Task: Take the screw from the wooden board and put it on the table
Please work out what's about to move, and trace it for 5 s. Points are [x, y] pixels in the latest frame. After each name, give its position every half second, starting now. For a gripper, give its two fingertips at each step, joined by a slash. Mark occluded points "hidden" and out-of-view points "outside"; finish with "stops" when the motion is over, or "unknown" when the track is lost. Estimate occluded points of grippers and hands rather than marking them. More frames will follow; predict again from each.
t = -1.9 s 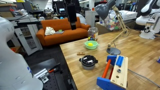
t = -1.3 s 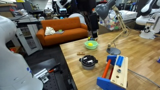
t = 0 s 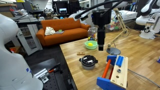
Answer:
gripper: [101, 50]/[102, 42] [104, 54]/[106, 46] [104, 54]/[107, 47] [111, 63]/[114, 55] [116, 72]/[119, 63] [116, 72]/[119, 62] [115, 75]/[116, 65] [122, 78]/[121, 68] [124, 81]/[123, 70] [122, 81]/[121, 70] [119, 77]/[118, 68]

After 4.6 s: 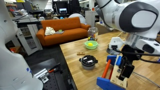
gray toy screw: [119, 71] hidden hidden hidden [122, 73] [121, 65] [113, 58] [103, 51] [97, 48] [95, 42] [94, 44]
wooden toy toolbox with blue ends: [114, 74] [114, 74] [114, 76] [115, 76] [116, 76] stops
gripper: [121, 80]/[120, 69] [119, 77]/[119, 68] [120, 76]/[120, 72] [120, 76]/[120, 73] [123, 72]/[124, 70] [123, 65]/[124, 62] [114, 56]/[115, 54] [101, 49]/[101, 48] [97, 46]/[97, 44] [93, 39]/[94, 38] [95, 43]/[95, 42]

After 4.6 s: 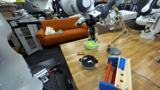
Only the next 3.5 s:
gray toy screw: [95, 41] [94, 45] [94, 49] [94, 53] [95, 55] stops
gripper: [94, 39]/[94, 38] [95, 44]/[95, 43] [95, 49]/[95, 48] [93, 52]/[93, 51] [94, 54]/[95, 53] [94, 54]/[95, 53] [95, 52]/[97, 49] [94, 52]/[97, 48]

